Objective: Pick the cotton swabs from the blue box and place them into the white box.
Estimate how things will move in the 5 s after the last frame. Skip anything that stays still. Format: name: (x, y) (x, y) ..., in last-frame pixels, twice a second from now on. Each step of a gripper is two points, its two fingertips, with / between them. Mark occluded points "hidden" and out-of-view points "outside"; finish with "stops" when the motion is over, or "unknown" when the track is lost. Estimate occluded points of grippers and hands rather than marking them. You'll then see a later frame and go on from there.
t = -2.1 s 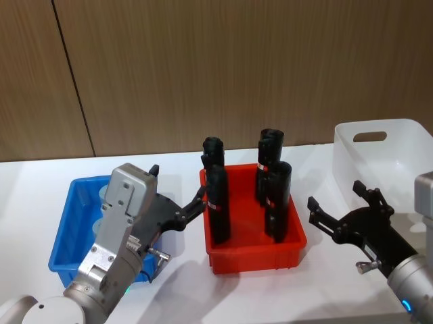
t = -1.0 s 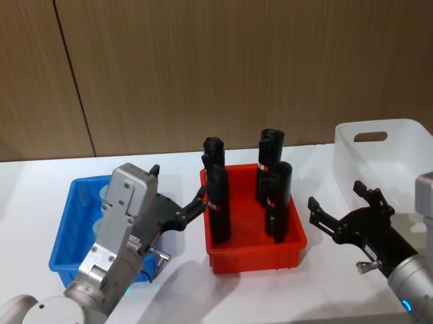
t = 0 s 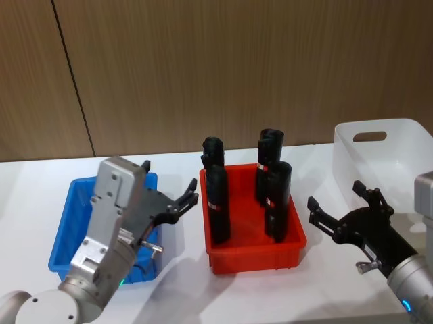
cotton swab jar with blue lid: hidden hidden (109, 238) (109, 238) (109, 238) (109, 238) (109, 238) (108, 237) (106, 235) (115, 209) (141, 183)
robot's left gripper: (146, 168)/(190, 186) (111, 175)/(155, 185) (87, 187)/(130, 193) (74, 204)/(114, 208) (76, 218)/(114, 223) (83, 228)/(119, 234) (87, 231)/(122, 238) (93, 231)/(115, 237) (88, 228)/(111, 235) (97, 200)/(121, 210) (123, 169)/(147, 181)

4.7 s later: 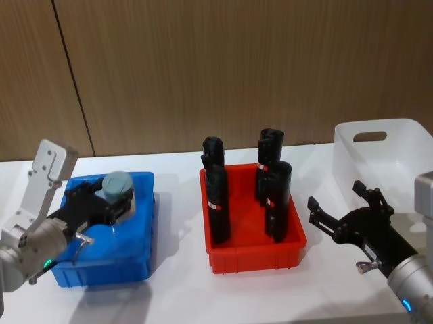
cotton swab jar with blue lid: (120, 196) (155, 174) (194, 160) (225, 148) (241, 143) (250, 140) stops
robot's left gripper: (104, 185)/(128, 196) (137, 161)/(161, 174) (176, 147)/(198, 162) (211, 132)/(231, 147) (227, 126)/(246, 142) (233, 124)/(251, 139) stops
robot's right gripper: (311, 199)/(355, 184) (311, 199)/(355, 184) (311, 199)/(355, 184) (311, 199)/(355, 184) (311, 199)/(355, 184) (296, 197)/(338, 177) (272, 188)/(310, 164) (255, 178)/(291, 153) (244, 169)/(279, 144) (237, 163)/(271, 138) (237, 156)/(262, 137)

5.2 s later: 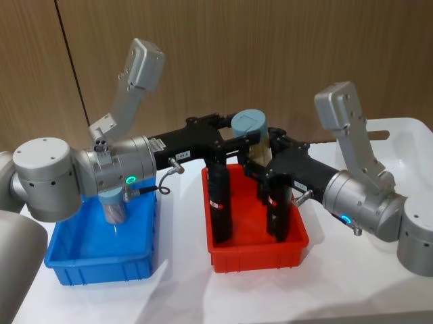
cotton swab jar with blue lid: (252, 139) (260, 138) (268, 137) (300, 135) (348, 131) (399, 138) (416, 164) (414, 193) stops
robot's left gripper: (234, 123)/(252, 138) (229, 120)/(257, 143) (229, 120)/(257, 143) (229, 120)/(257, 143) (229, 120)/(257, 143) (229, 120)/(257, 143) (229, 120)/(257, 143) (229, 120)/(257, 143) (229, 120)/(257, 143) (227, 122)/(255, 145) (213, 135)/(245, 159)
robot's right gripper: (238, 154)/(260, 138) (239, 151)/(262, 135) (248, 151)/(271, 136) (284, 147)/(308, 135) (334, 139)/(359, 130) (386, 142)/(412, 138) (407, 152)/outside (406, 154)/outside (408, 154)/outside (407, 154)/outside (389, 161)/(431, 155)

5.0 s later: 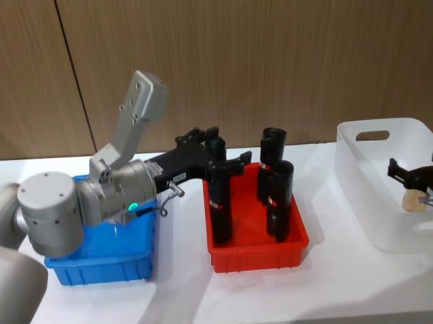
robot's left gripper: (213, 135)/(245, 159) (196, 148)/(231, 172) (180, 159)/(219, 182) (162, 169)/(205, 190) (156, 172)/(200, 192) stops
robot's right gripper: (389, 161)/(431, 155) (366, 171)/(407, 161) (340, 183)/(382, 171) (315, 197)/(358, 182) (311, 199)/(355, 184) (311, 199)/(355, 184) (311, 199)/(354, 184) (308, 199)/(349, 182) (300, 192)/(335, 175) (285, 182)/(315, 167) (272, 176)/(300, 160)

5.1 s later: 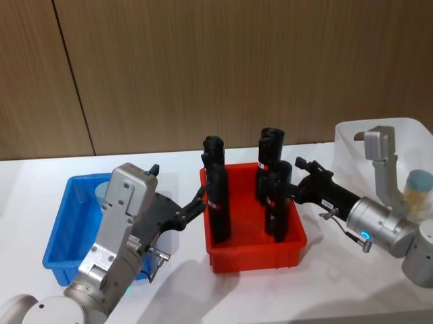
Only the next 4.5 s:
black garbage bag roll: (278, 201) (278, 201) (279, 200) (279, 190) (283, 175) (309, 144) (355, 128) (410, 119) (413, 180) (409, 183)
robot's right gripper: (270, 175)/(297, 160) (262, 173)/(288, 157) (259, 173)/(280, 161) (261, 170)/(274, 162) (270, 142)/(281, 135) (296, 110)/(309, 103) (340, 87)/(355, 80) (394, 81)/(411, 76) (416, 92)/outside (415, 96)/outside

